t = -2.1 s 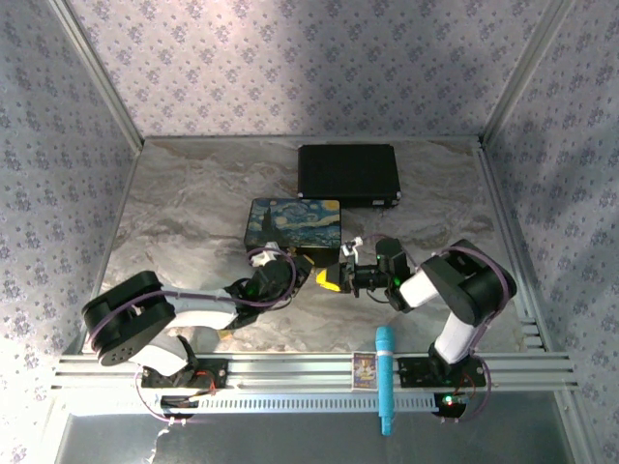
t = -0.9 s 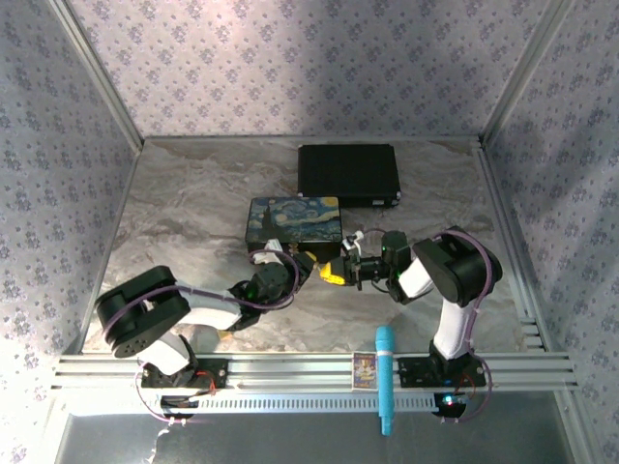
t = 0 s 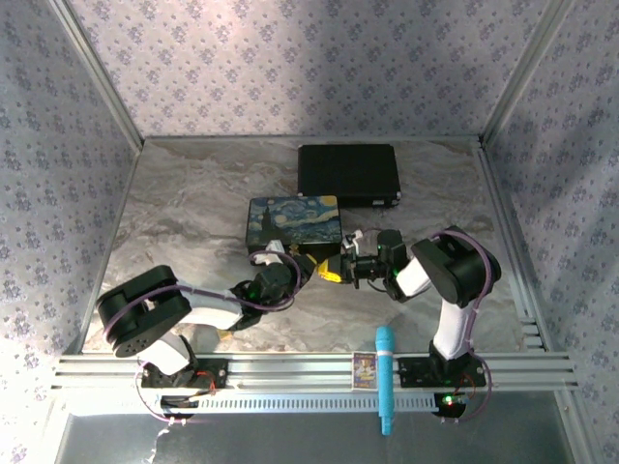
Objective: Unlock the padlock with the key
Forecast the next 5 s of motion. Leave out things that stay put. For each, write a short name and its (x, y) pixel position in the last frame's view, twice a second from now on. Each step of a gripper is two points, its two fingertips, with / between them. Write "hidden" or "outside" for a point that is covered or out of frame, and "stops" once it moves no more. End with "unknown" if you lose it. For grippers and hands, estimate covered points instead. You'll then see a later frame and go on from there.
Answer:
Starry Night painted box: (294, 227) (305, 230) (316, 232) (324, 235) (326, 238) (326, 239) (321, 236) (323, 236) (328, 241) stops
brass padlock: (309, 260) (316, 266) (323, 271) (327, 274) (329, 276) (329, 276) (329, 276) (330, 276) (329, 280) (325, 285) (321, 287)
small key: (318, 269) (324, 274) (330, 280) (334, 284) (336, 287) (336, 287) (338, 285) (340, 284) (336, 290) (330, 295) (325, 297)
robot's left gripper: (314, 263)/(315, 261) (318, 268)/(319, 266) (327, 273)/(328, 271) (333, 274)/(334, 272) (333, 277)/(335, 276) (331, 278)/(333, 276) (333, 275)/(335, 273) (333, 275)/(334, 273) (332, 284)/(333, 282) stops
robot's right gripper: (318, 270)/(318, 270) (322, 275)/(326, 284) (332, 280)/(335, 285) (338, 281)/(344, 288) (342, 274)/(348, 284) (351, 291)/(352, 292) (343, 294)/(343, 294) (340, 287)/(341, 288) (341, 290)/(356, 289) (331, 298)/(342, 290) (328, 295)/(336, 287)

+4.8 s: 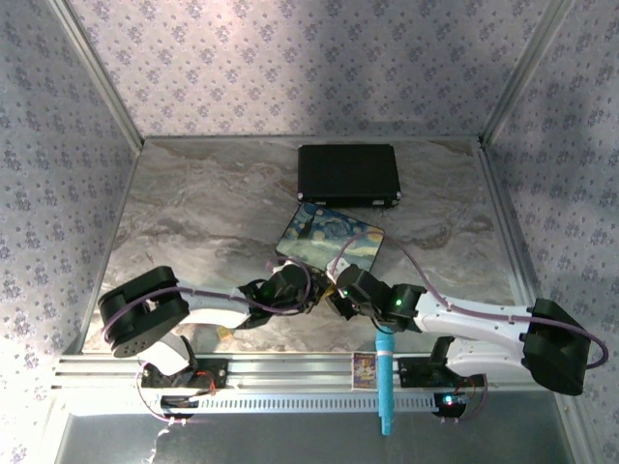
Starry Night painted box: (330, 246) (326, 245) (324, 244) (320, 243) (312, 243) (305, 246) (293, 245) (286, 242) stops
brass padlock: (323, 287) (319, 287) (318, 287) (317, 285) (314, 285) (307, 291) (293, 295) (282, 295) hidden hidden hidden
small key: (327, 297) (323, 297) (322, 296) (323, 295) (321, 295) (314, 301) (299, 305) (287, 306) hidden hidden hidden
robot's left gripper: (329, 286)/(331, 283) (326, 284)/(327, 282) (323, 286)/(324, 283) (322, 285)/(323, 283) (320, 284)/(321, 281) (312, 293)/(313, 291) (291, 296)/(294, 294) (281, 288)/(284, 287) (276, 287)/(283, 286) stops
robot's right gripper: (330, 295)/(339, 288) (326, 300)/(335, 291) (328, 297)/(330, 295) (327, 296)/(332, 293) (326, 293)/(340, 290) (337, 277)/(364, 281) (328, 259)/(349, 264) (321, 257)/(341, 261) stops

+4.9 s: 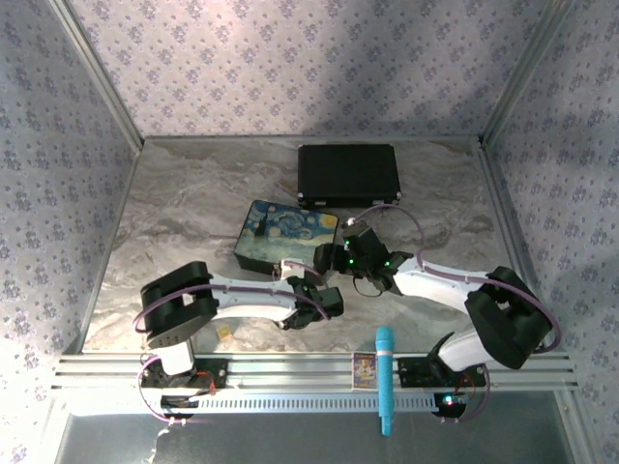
Starry Night painted box: (286, 241) (277, 246) (277, 246) (277, 246) (277, 246) (277, 246) (278, 247) (278, 248) (275, 251) (272, 255) (270, 257)
robot's left gripper: (275, 289)/(283, 290) (275, 300)/(288, 301) (279, 300)/(291, 302) (263, 298)/(279, 300) (272, 296)/(286, 298) (276, 297)/(285, 299) (275, 298)/(278, 298) (270, 299)/(277, 301) (273, 303)/(277, 304) (277, 306)/(282, 309) (279, 307)/(285, 309)

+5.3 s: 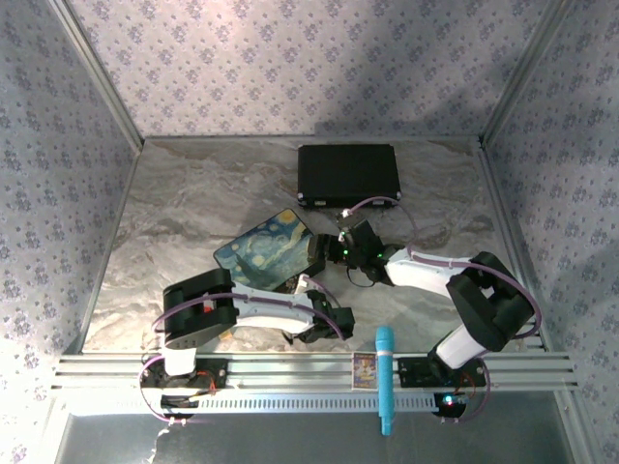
Starry Night painted box: (270, 257) (270, 257) (270, 257) (270, 257) (273, 256) (276, 254) (279, 253) (280, 252) (280, 251) (279, 248) (277, 246)
brass padlock: hidden hidden (285, 304) (284, 304) (286, 304) (288, 303) (289, 303) (290, 304) hidden hidden (310, 299)
robot's left gripper: (278, 307)/(286, 310) (275, 290)/(311, 299) (226, 286)/(263, 282) (217, 296)/(251, 286) (217, 293)/(251, 282) (218, 286)/(250, 275) (220, 255)/(256, 255) (258, 262)/(281, 282) (262, 277)/(276, 291) (265, 276)/(275, 286) (260, 274)/(273, 286)
robot's right gripper: (313, 247)/(334, 251) (313, 245)/(339, 248) (313, 258)/(343, 253) (286, 308)/(307, 297) (281, 308)/(296, 300) (285, 307)/(289, 305) (292, 302)/(294, 302) (293, 301)/(294, 301) (293, 297)/(294, 297) (303, 285)/(304, 285) (314, 291)/(315, 291)

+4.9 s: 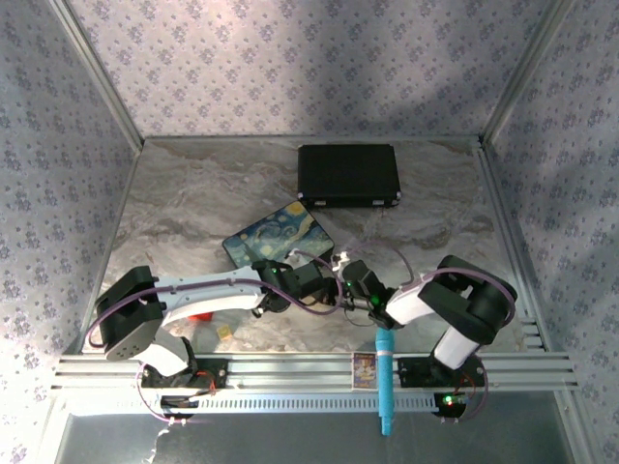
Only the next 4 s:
Starry Night painted box: (279, 248) (269, 238) (259, 228) stops
brass padlock: (307, 300) (322, 295) (359, 296) (364, 294) stops
small key: hidden (317, 301) (352, 303) (359, 303) stops
robot's left gripper: (263, 275)/(275, 286) (236, 260)/(260, 276) (217, 247)/(245, 258) (221, 236)/(254, 246) (207, 236)/(245, 238) (168, 236)/(207, 227) (149, 245)/(184, 236) (163, 234)/(196, 227) (170, 227)/(203, 221)
robot's right gripper: (309, 287)/(310, 287) (328, 294)/(329, 294) (358, 294)/(361, 294) (366, 289)/(383, 290) (357, 282)/(374, 284) (360, 256)/(387, 256) (427, 229)/(460, 238) (426, 227)/(458, 234) (419, 221)/(452, 225)

